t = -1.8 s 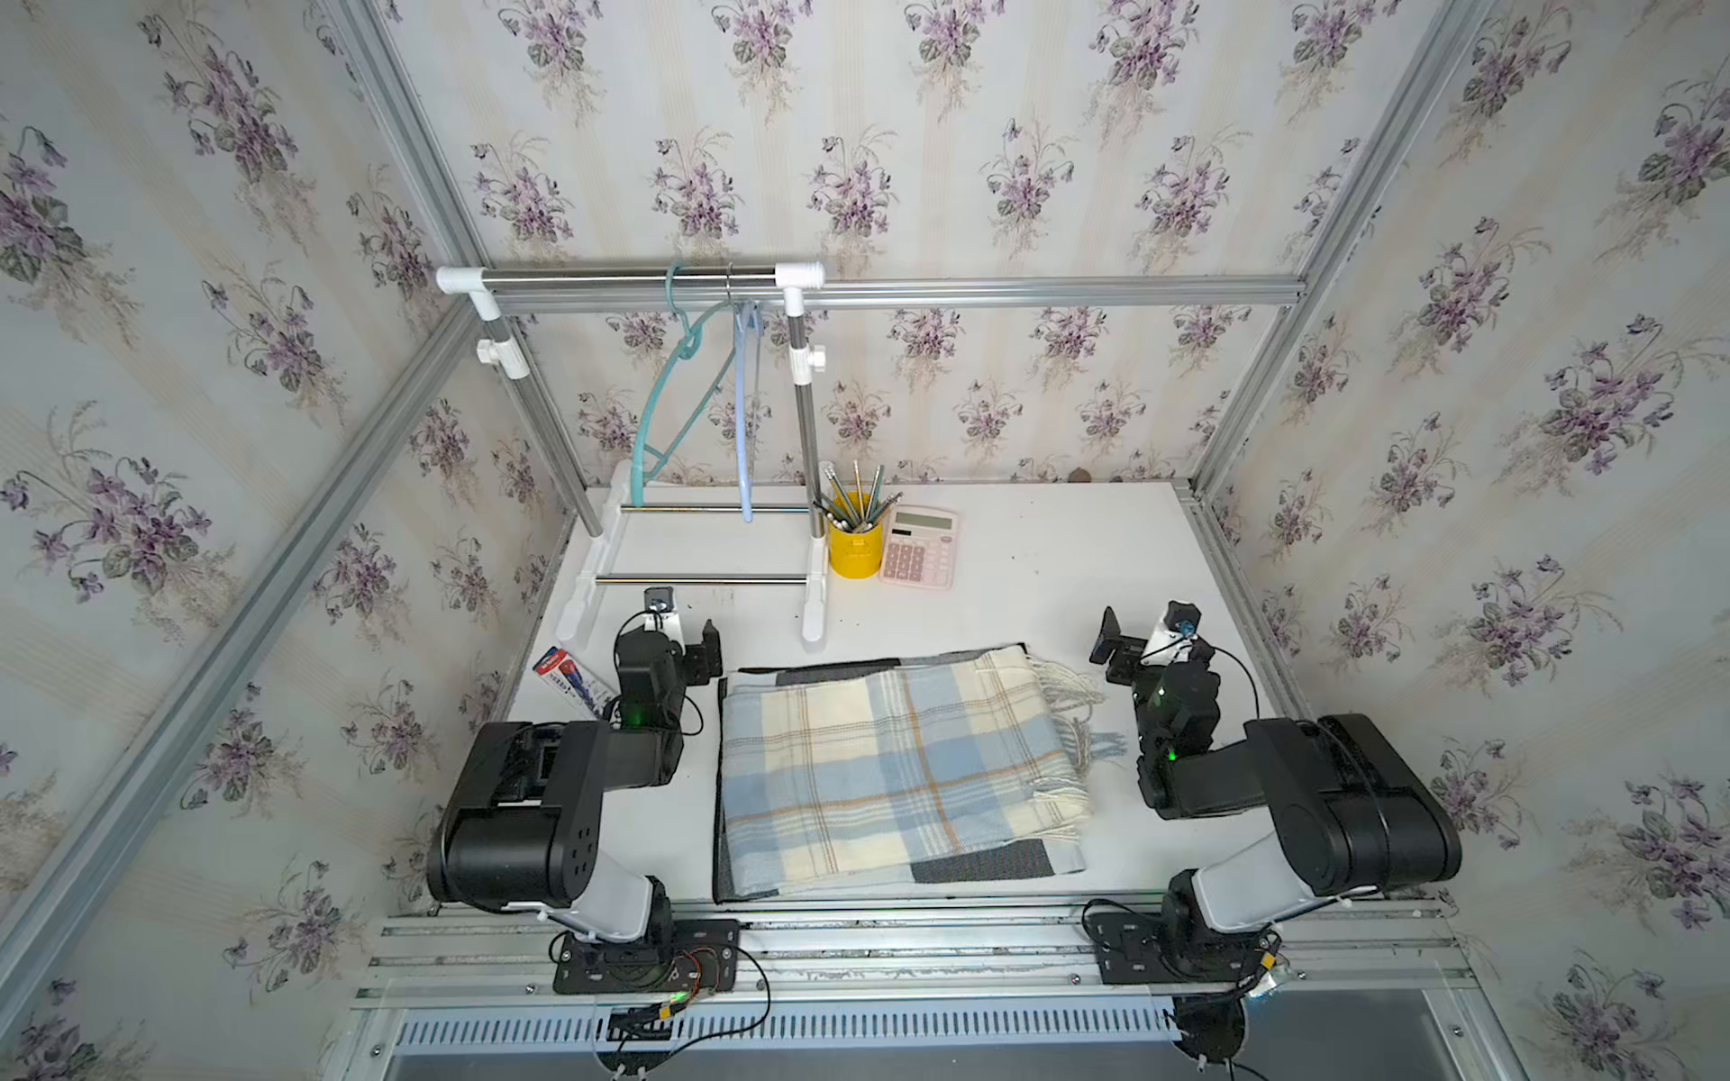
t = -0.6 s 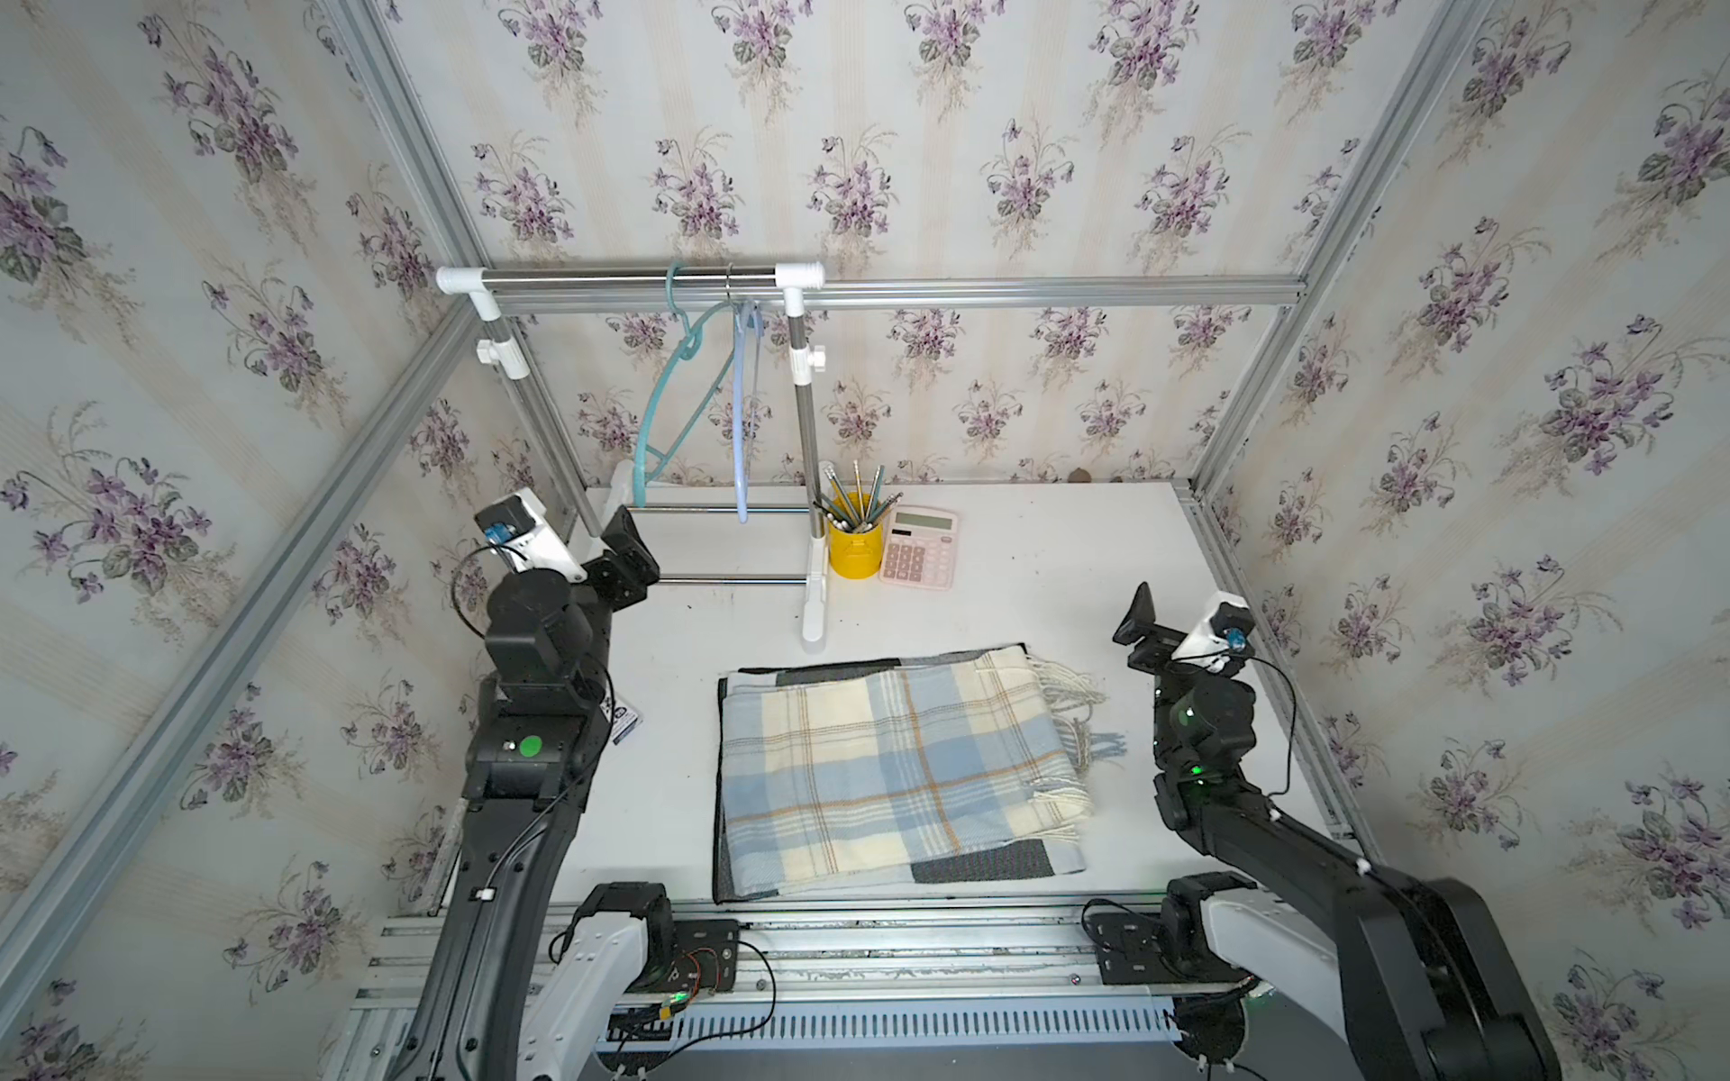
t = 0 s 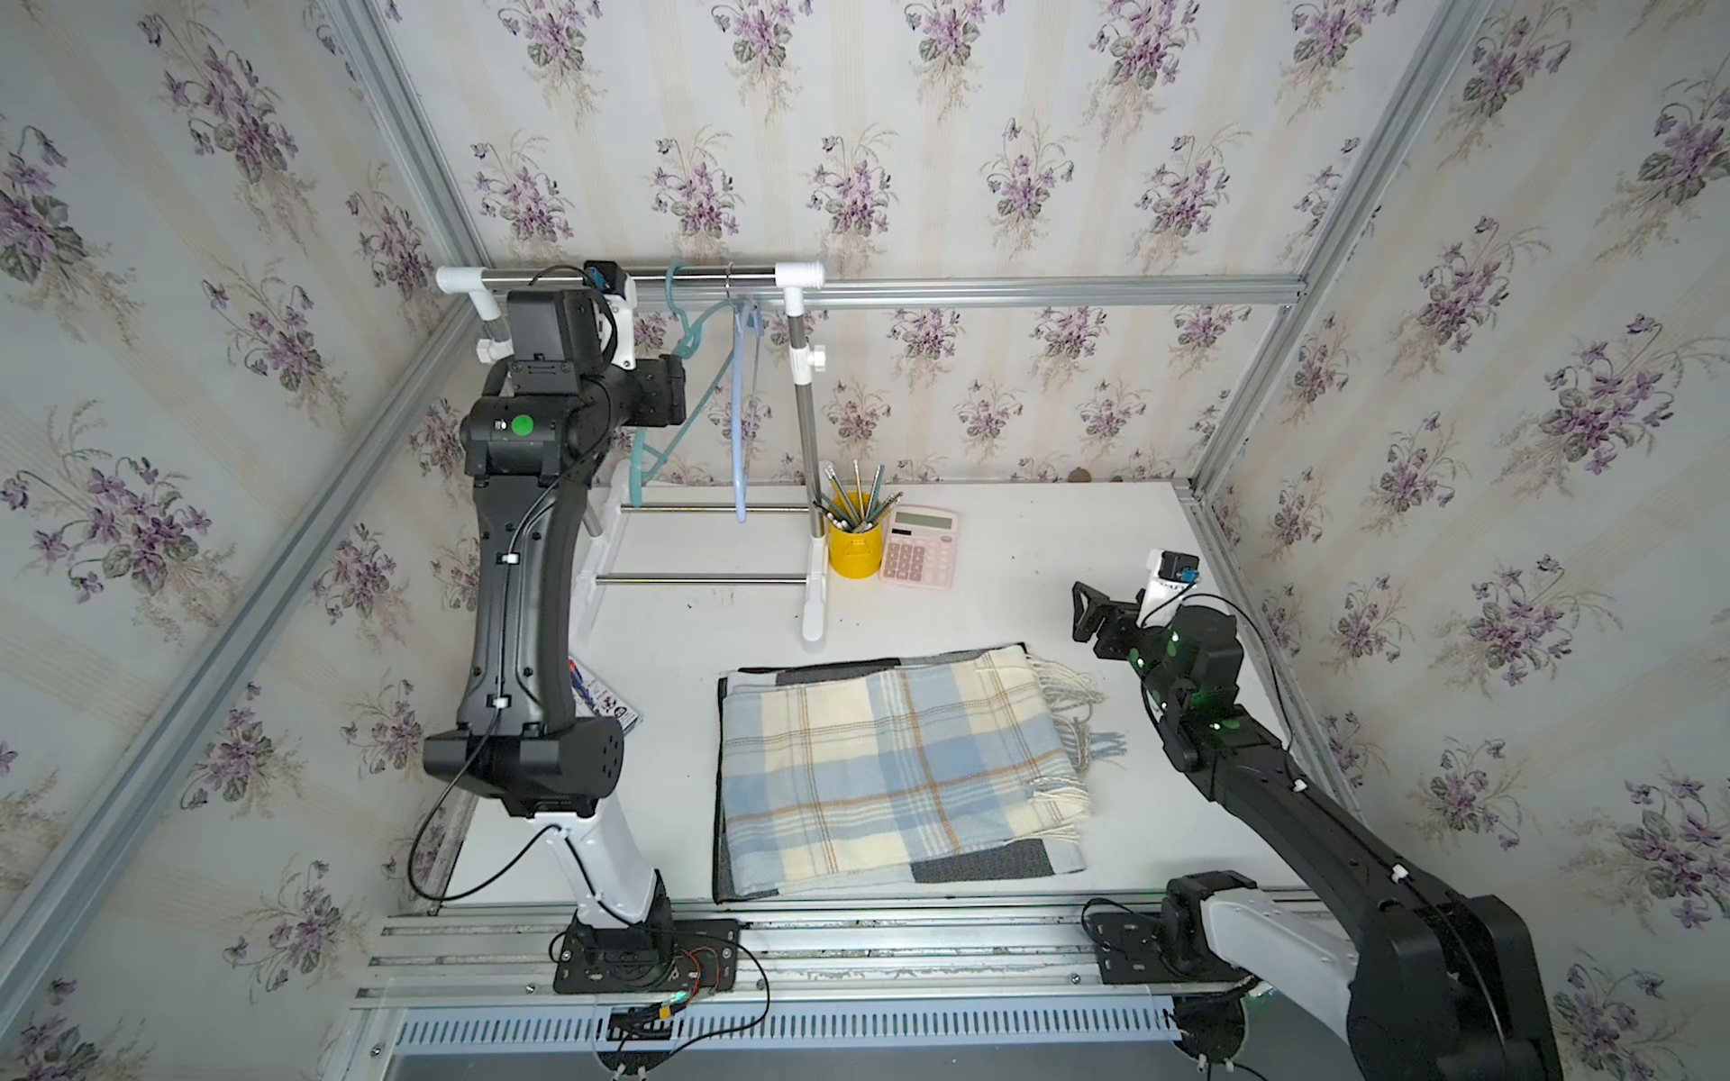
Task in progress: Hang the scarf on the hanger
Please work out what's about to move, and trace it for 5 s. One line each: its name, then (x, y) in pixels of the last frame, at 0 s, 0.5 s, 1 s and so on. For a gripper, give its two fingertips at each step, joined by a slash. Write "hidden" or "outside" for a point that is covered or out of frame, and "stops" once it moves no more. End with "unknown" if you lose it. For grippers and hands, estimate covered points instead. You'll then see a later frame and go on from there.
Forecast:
teal plastic hanger: (684, 381) (674, 375) (654, 376) (645, 590) (704, 671) (753, 702) (760, 705) (760, 707) (816, 741) (871, 775) (879, 778)
robot's left gripper: (618, 373)/(682, 375) (669, 406)/(683, 407) (632, 394)/(640, 395) (613, 637)/(621, 635) (686, 714)/(692, 711) (728, 745)/(734, 744) (734, 741)/(740, 741) (740, 740)/(746, 740) (747, 739)/(788, 743) (740, 773)/(779, 763) (720, 797)/(754, 784)
robot's right gripper: (1077, 585)/(1138, 592) (1071, 599)/(1131, 604) (1065, 606)/(1124, 610) (1054, 604)/(1096, 610) (895, 696)/(933, 691) (775, 656)/(817, 645) (688, 635)/(725, 629) (681, 629)/(694, 627) (750, 646)/(755, 645) (851, 713)/(854, 710) (873, 718)/(875, 715)

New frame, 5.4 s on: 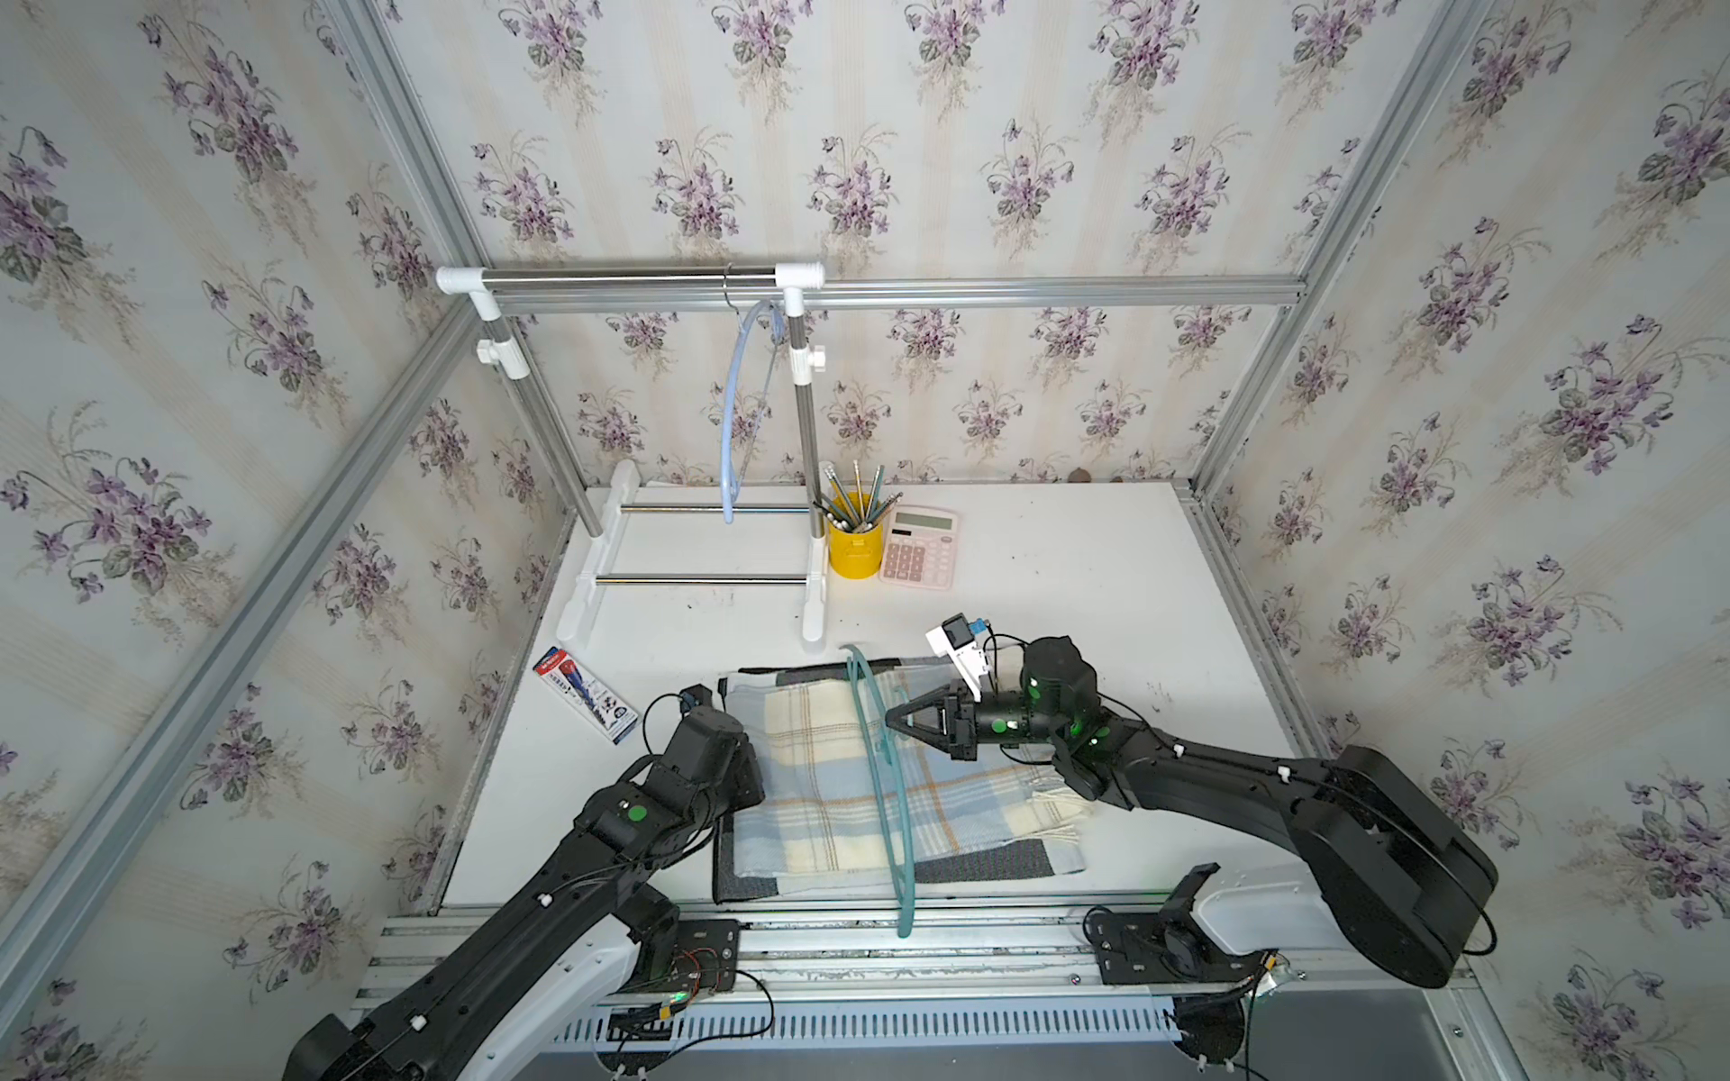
teal plastic hanger: (884, 778) (916, 776) (933, 770) (934, 771) (941, 773) (941, 776) (916, 781) (908, 776) (896, 773) (876, 773) (865, 775)
blue and cream plaid scarf: (914, 765) (968, 759) (976, 757) (973, 757) (973, 757) (968, 759) stops
robot's left gripper: (749, 769)/(750, 769) (923, 745)/(924, 746) (943, 739)/(944, 739) (902, 747)/(904, 747) (924, 749)/(934, 751) (927, 729)/(956, 744) (871, 786)/(890, 793) (885, 770)/(913, 779) (837, 754)/(874, 762) (843, 774)/(876, 792) (860, 773)/(885, 782)
robot's right gripper: (888, 720)/(889, 717) (928, 718)/(929, 716) (953, 710)/(955, 709) (955, 709)/(955, 709) (954, 706)/(955, 705) (951, 709)/(952, 708) (943, 706)/(943, 706) (910, 701)/(912, 700) (903, 700)/(904, 699) (846, 723)/(858, 718) (833, 726)/(851, 721)

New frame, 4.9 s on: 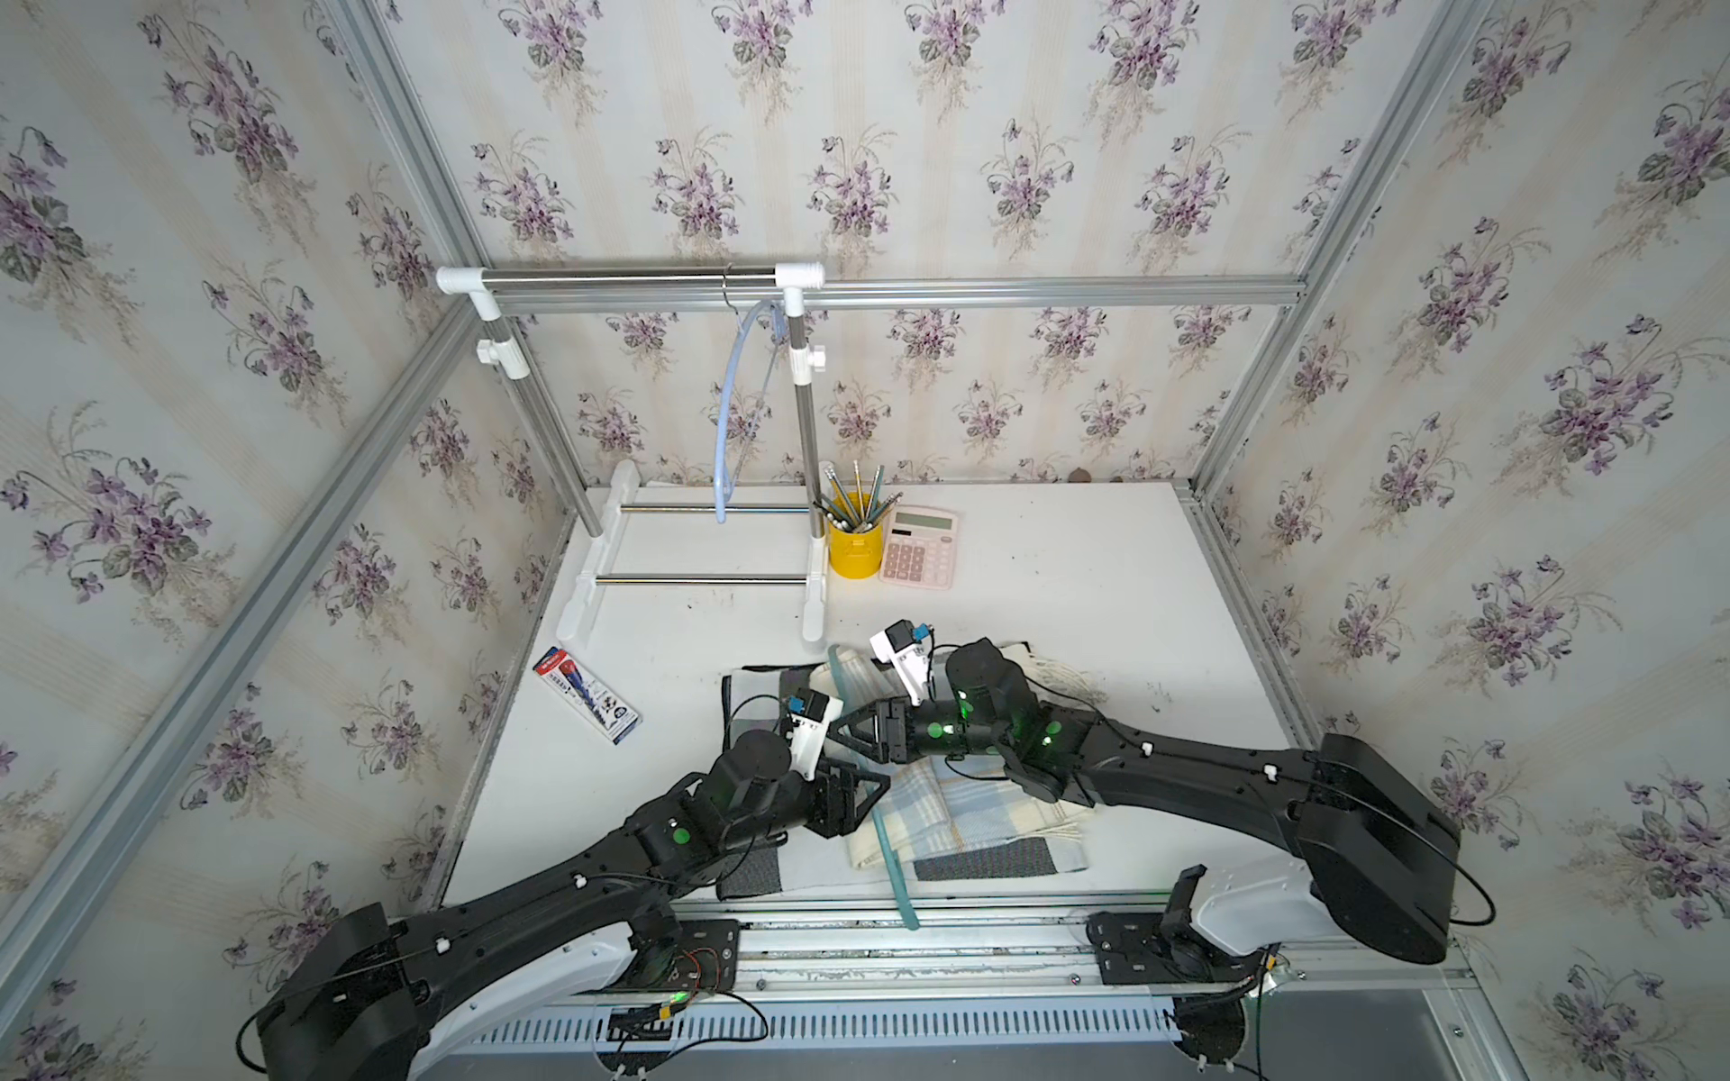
teal plastic hanger: (865, 776) (866, 773) (868, 770) (864, 770) (860, 770) (853, 760) (856, 721) (853, 646) stops
blue and cream plaid scarf: (957, 759) (957, 758) (957, 757) (957, 757) (957, 757) (960, 750) (951, 733) (903, 680) (903, 687) (898, 690) (884, 686)
robot's left gripper: (857, 773)/(888, 786) (860, 777)/(876, 781) (868, 775)/(874, 776) (859, 771)/(864, 771) (854, 772)/(859, 771) (847, 773)/(852, 771) (864, 727)/(869, 726) (862, 636)/(869, 636) (837, 653)/(844, 653) (852, 644)/(858, 644) (861, 635)/(867, 635)
robot's right gripper: (827, 731)/(843, 727) (889, 677)/(912, 674) (901, 728)/(923, 732) (890, 735)/(906, 737) (880, 742)/(883, 742) (938, 733)/(941, 733) (942, 724)/(945, 724) (949, 683)/(951, 684) (962, 720)/(964, 721) (959, 725)/(961, 726) (933, 726)/(934, 727)

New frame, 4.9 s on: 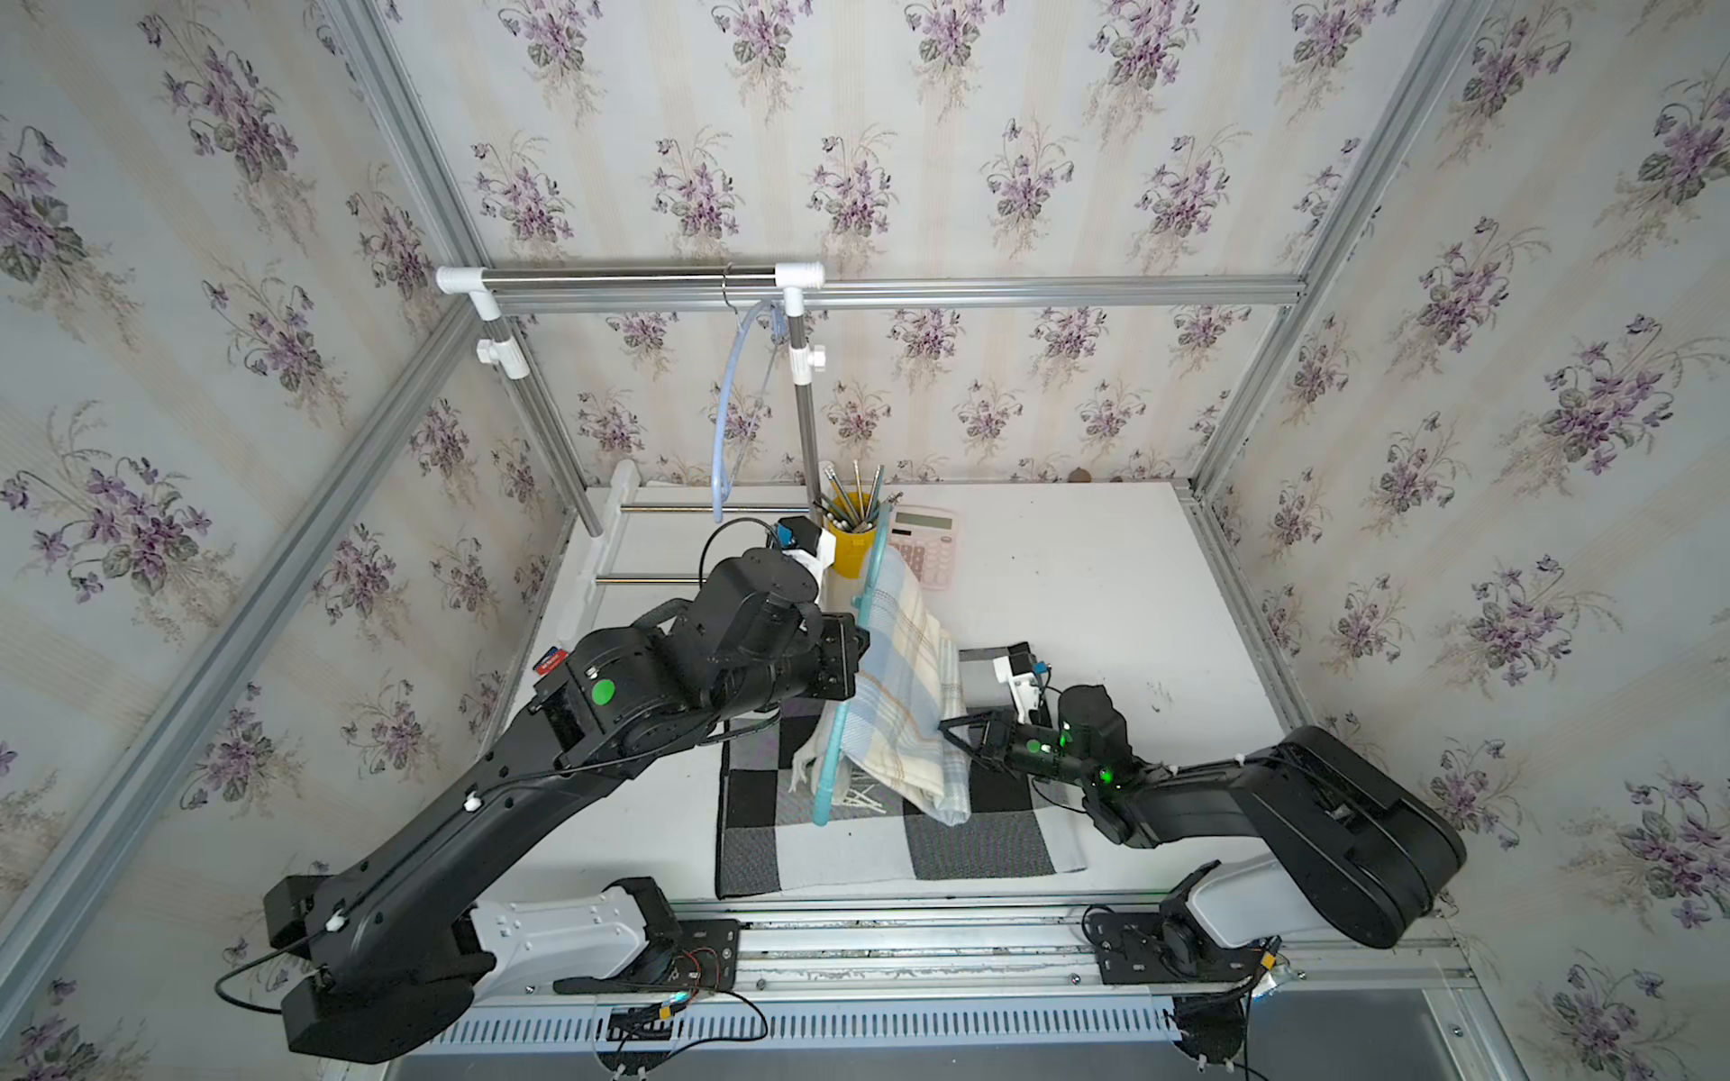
teal plastic hanger: (849, 659) (853, 651) (853, 645) (837, 642) (762, 657) (685, 697) (638, 617) (607, 487) (566, 413) (550, 391) (576, 387)
blue and cream plaid scarf: (887, 686) (872, 682) (855, 677) (831, 673) (777, 686) (705, 731) (678, 667) (651, 537) (621, 464) (604, 442) (613, 448)
robot's left gripper: (859, 636)/(866, 637) (862, 632)/(868, 633) (865, 628)/(871, 628) (858, 616)/(864, 616) (771, 639)/(777, 638) (695, 682)/(701, 681) (651, 592)/(655, 589) (618, 443)/(621, 440) (564, 386)/(565, 382) (547, 363)/(548, 359) (569, 369)/(570, 364)
robot's right gripper: (940, 728)/(941, 730) (913, 717)/(914, 718) (890, 701)/(892, 702) (880, 693)/(899, 696) (913, 675)/(940, 663) (930, 677)/(959, 662) (951, 690)/(984, 673) (962, 711)/(996, 694) stops

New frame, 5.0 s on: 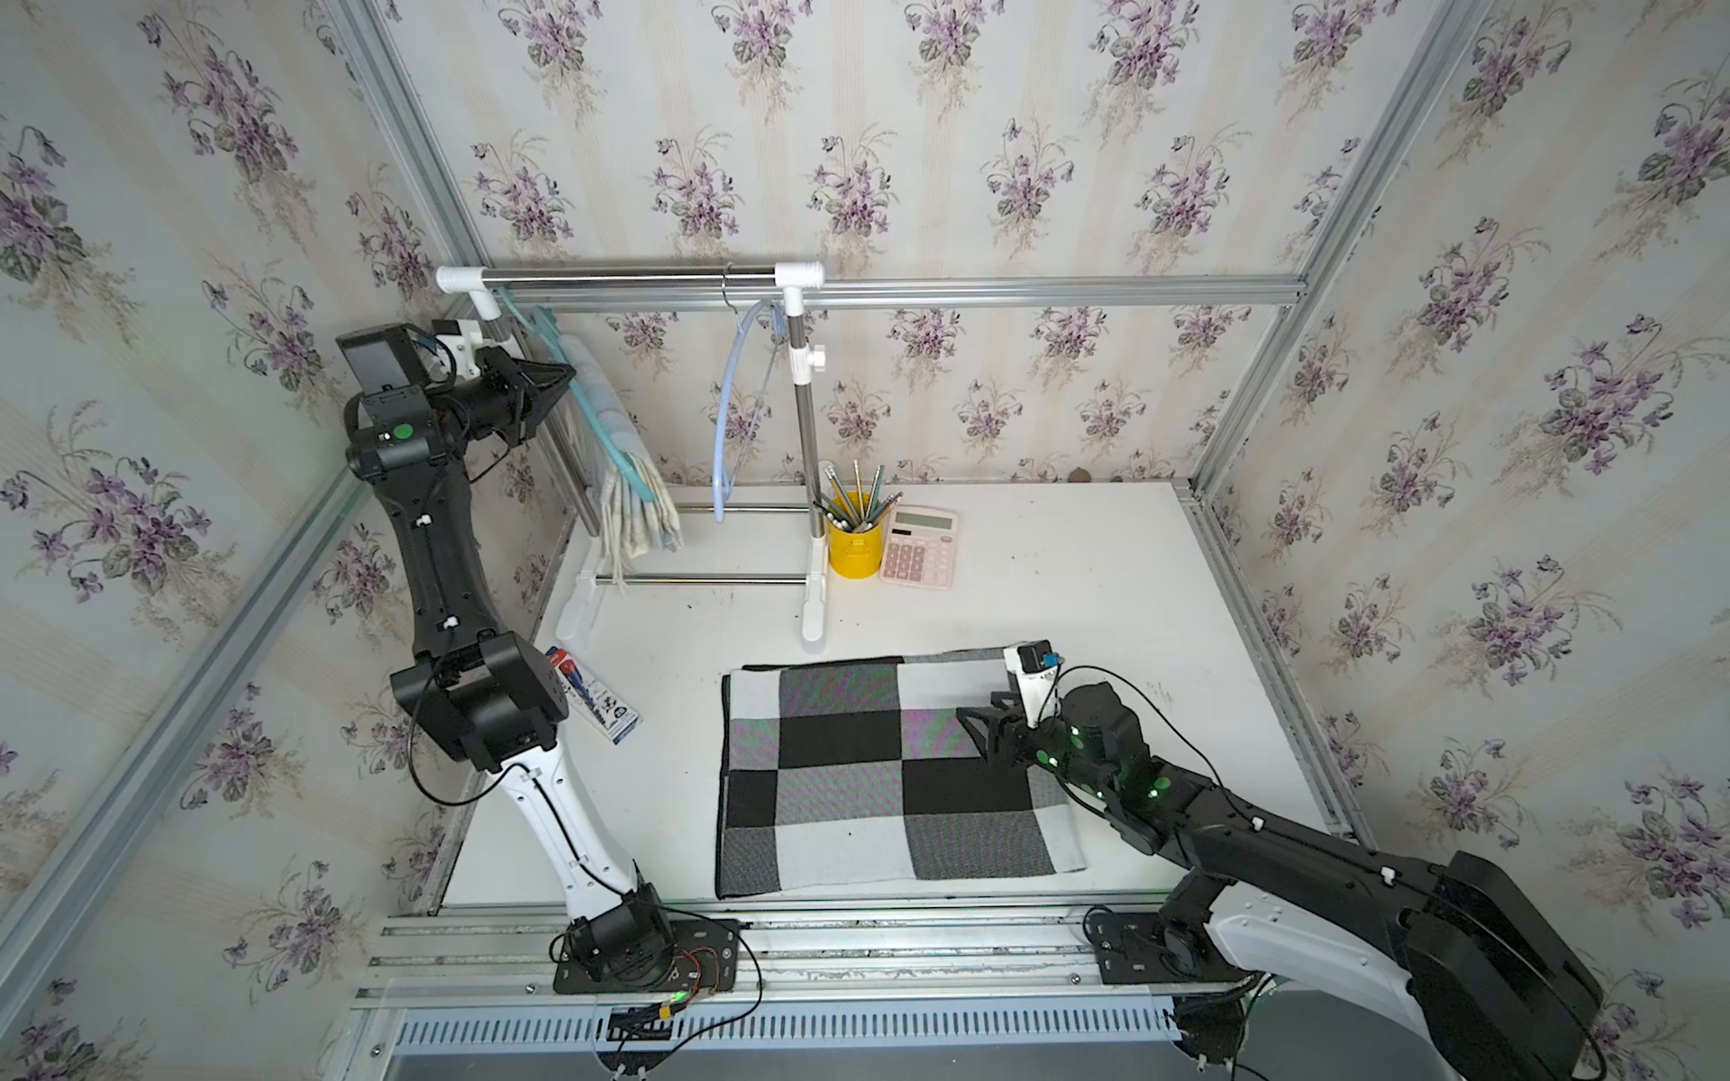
teal plastic hanger: (579, 386) (584, 382) (589, 378) (595, 370) (603, 365) (619, 363) (634, 367) (649, 373) (657, 369) (666, 366) (655, 387)
blue and cream plaid scarf: (614, 449) (620, 436) (627, 424) (624, 422) (630, 432) (643, 439) (653, 443) (662, 446) (676, 448) stops
robot's left gripper: (570, 372)/(570, 367) (573, 375)/(574, 371) (584, 357)/(584, 353) (585, 348)/(585, 345) (594, 345)/(595, 340) (614, 347)/(616, 343) (632, 347)/(634, 343) (640, 351)/(643, 347) (640, 327)/(642, 322) (658, 338)/(660, 334) (647, 366)/(649, 362)

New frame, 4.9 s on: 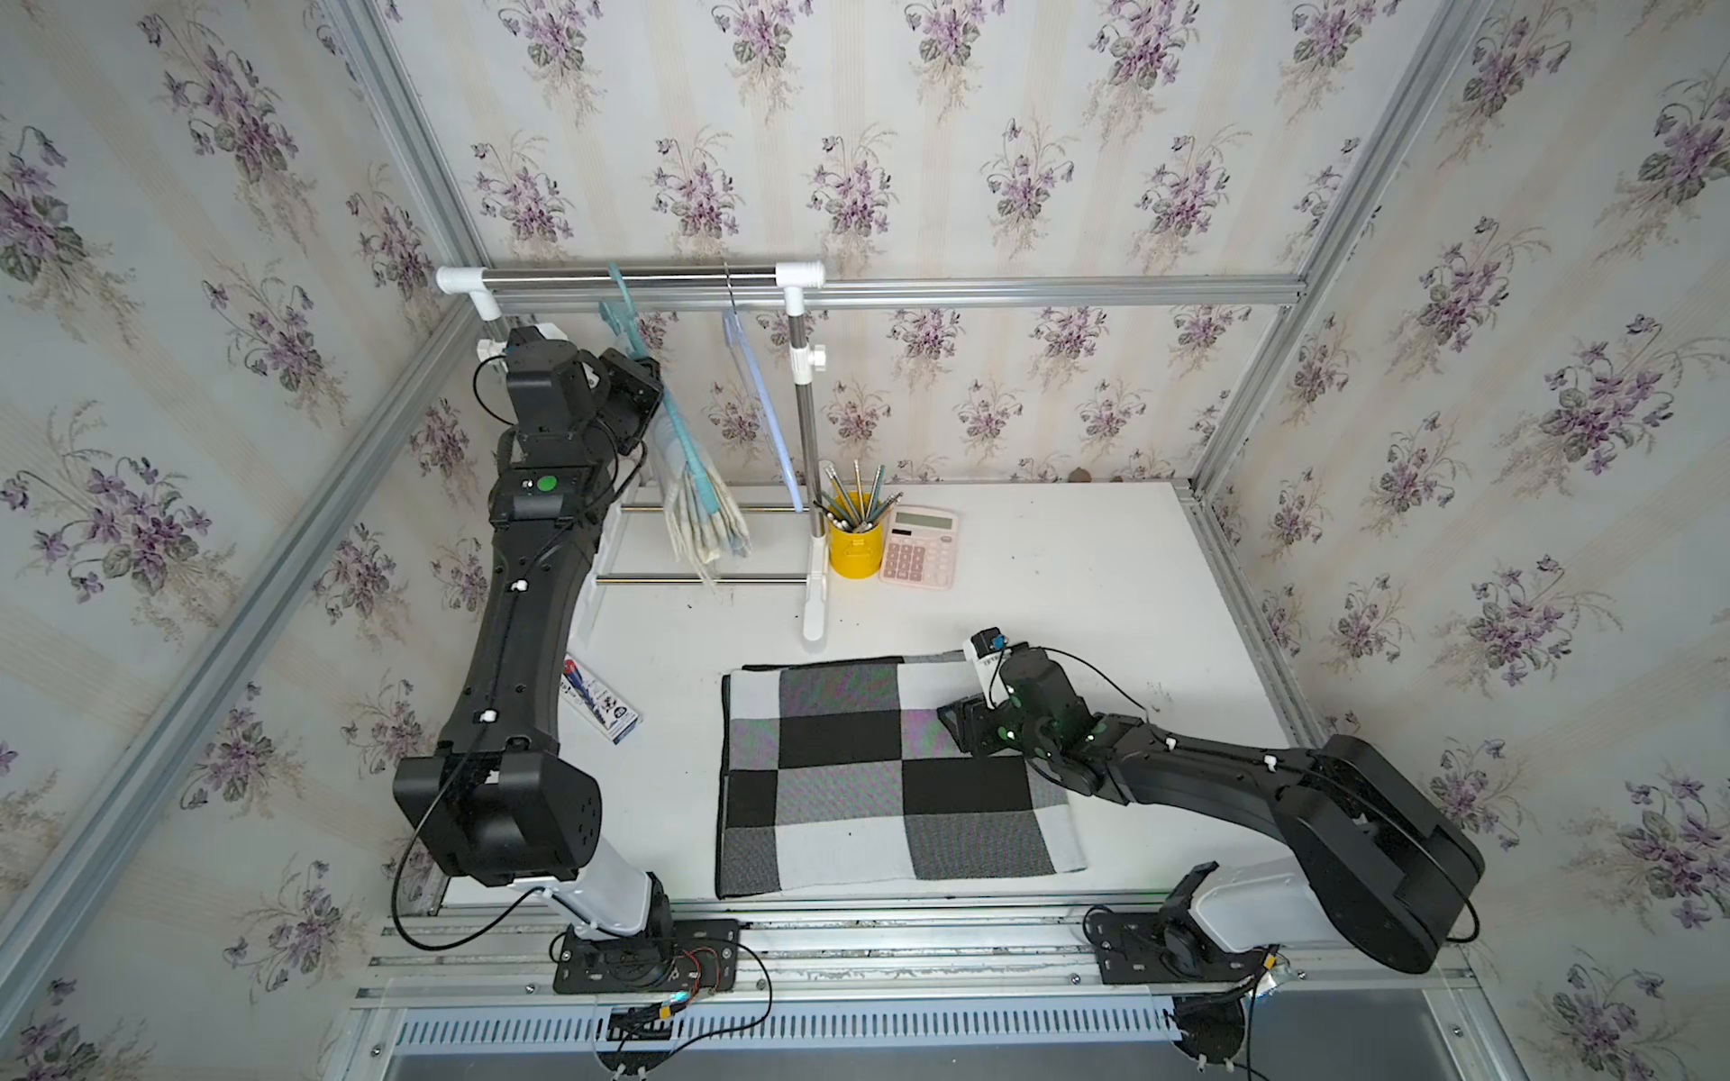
teal plastic hanger: (659, 392) (638, 365) (626, 351) (624, 346) (594, 390) (635, 400) (632, 400) (627, 392) (629, 396) (607, 399) (579, 389)
blue and cream plaid scarf: (689, 459) (654, 451) (640, 432) (638, 418) (601, 458) (679, 489) (646, 470) (638, 470) (660, 474) (630, 478) (650, 485)
light blue hanger: (760, 392) (754, 389) (754, 389) (754, 389) (754, 389) (746, 400) (749, 400) (743, 397) (729, 393) (707, 388) (681, 384)
robot's left gripper: (649, 365)/(651, 361) (622, 344)/(624, 340) (613, 332)/(614, 328) (618, 332)/(619, 328) (625, 401)/(641, 353) (578, 486)/(619, 446) (645, 445)/(689, 422) (749, 430)/(808, 423) (735, 422)/(792, 420) (672, 395)/(737, 391) (647, 384)/(713, 379)
robot's right gripper: (939, 713)/(971, 702) (928, 709)/(958, 698) (921, 708)/(951, 696) (922, 710)/(951, 698) (919, 711)/(951, 697) (917, 701)/(948, 688) (916, 679)/(947, 664) (927, 690)/(958, 674) stops

